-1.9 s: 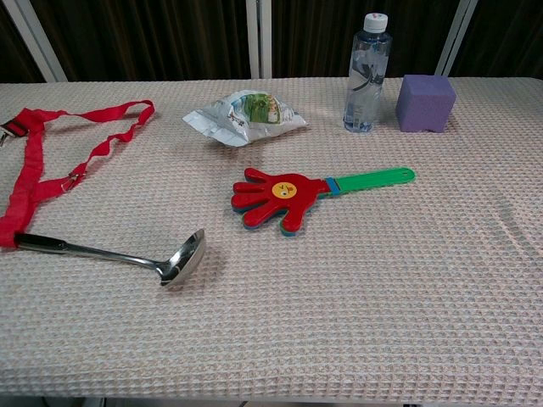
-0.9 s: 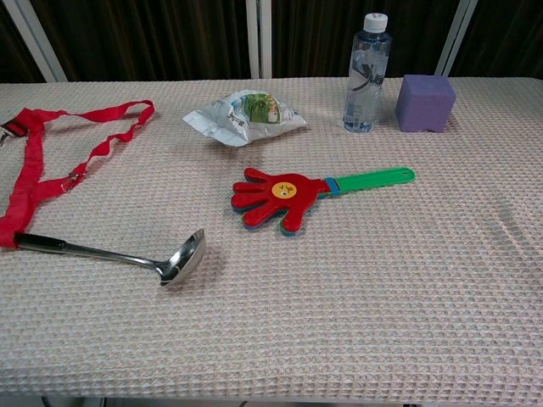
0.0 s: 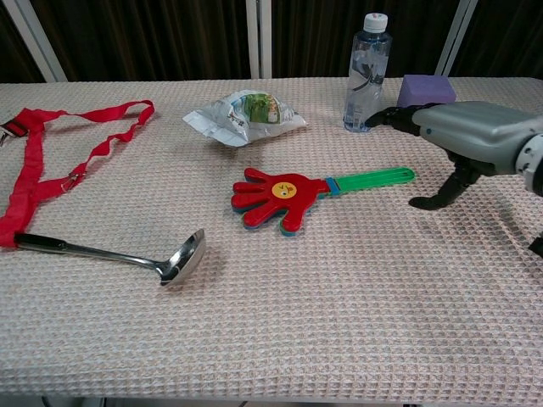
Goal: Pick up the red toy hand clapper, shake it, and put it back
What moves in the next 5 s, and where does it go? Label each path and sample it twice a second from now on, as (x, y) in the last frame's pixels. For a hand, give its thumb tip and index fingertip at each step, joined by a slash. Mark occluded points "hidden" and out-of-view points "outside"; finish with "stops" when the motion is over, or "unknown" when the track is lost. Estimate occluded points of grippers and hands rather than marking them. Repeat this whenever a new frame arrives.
red toy hand clapper: (307, 192) (307, 192) (308, 191) (306, 189) (287, 167) (298, 75) (370, 12) (323, 25) (339, 64) (454, 0) (482, 0)
right robot hand: (410, 202)/(366, 124) (333, 198)/(308, 148) (322, 196)/(309, 168) (319, 194)/(309, 175) (301, 172)/(295, 153) (310, 92)/(315, 71) (357, 42)/(353, 20) (334, 44)/(338, 16) (359, 64)/(365, 32) outside outside

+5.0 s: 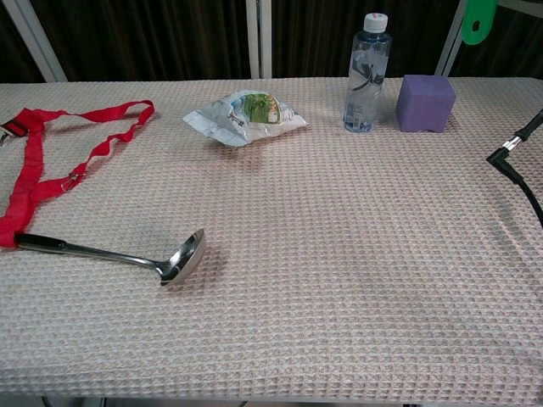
red toy hand clapper: (482, 0) (437, 0) (418, 59) (393, 42) (417, 4) (320, 63) (274, 147) (252, 58) (310, 4) (286, 118) (293, 137)
right robot hand: outside (407, 0)/(412, 0) (421, 59)/(412, 41) (401, 52)/(401, 31) (395, 58)/(389, 20) (325, 87)/(326, 61) (289, 149)/(281, 126) (262, 76)/(263, 50) (311, 21)/(315, 19) (300, 125)/(295, 101) (305, 147)/(304, 123)

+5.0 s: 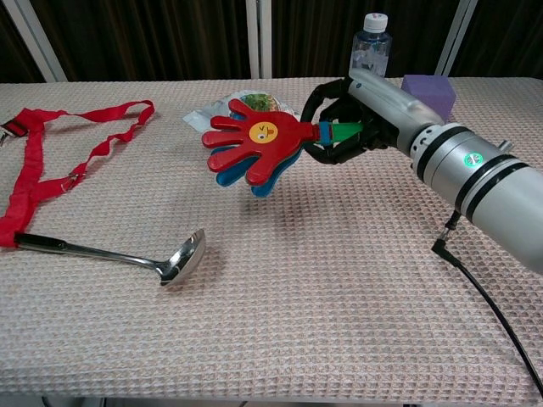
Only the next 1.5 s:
red toy hand clapper: (293, 137) (299, 176) (304, 193) (304, 193)
right robot hand: (305, 147)/(304, 123) (311, 182)/(309, 162) (372, 177)/(355, 77) outside

